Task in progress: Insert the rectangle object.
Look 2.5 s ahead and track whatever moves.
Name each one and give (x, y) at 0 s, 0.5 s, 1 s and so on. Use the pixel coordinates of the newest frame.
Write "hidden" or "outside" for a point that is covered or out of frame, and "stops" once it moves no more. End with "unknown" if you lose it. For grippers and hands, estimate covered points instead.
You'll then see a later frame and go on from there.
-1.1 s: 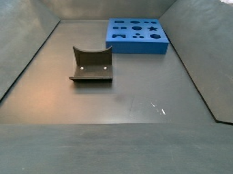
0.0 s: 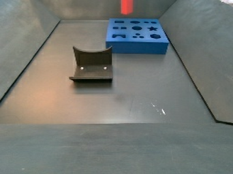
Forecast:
red rectangular peg: (127, 6) (126, 5) (126, 6) (121, 9) (121, 11) (119, 12)

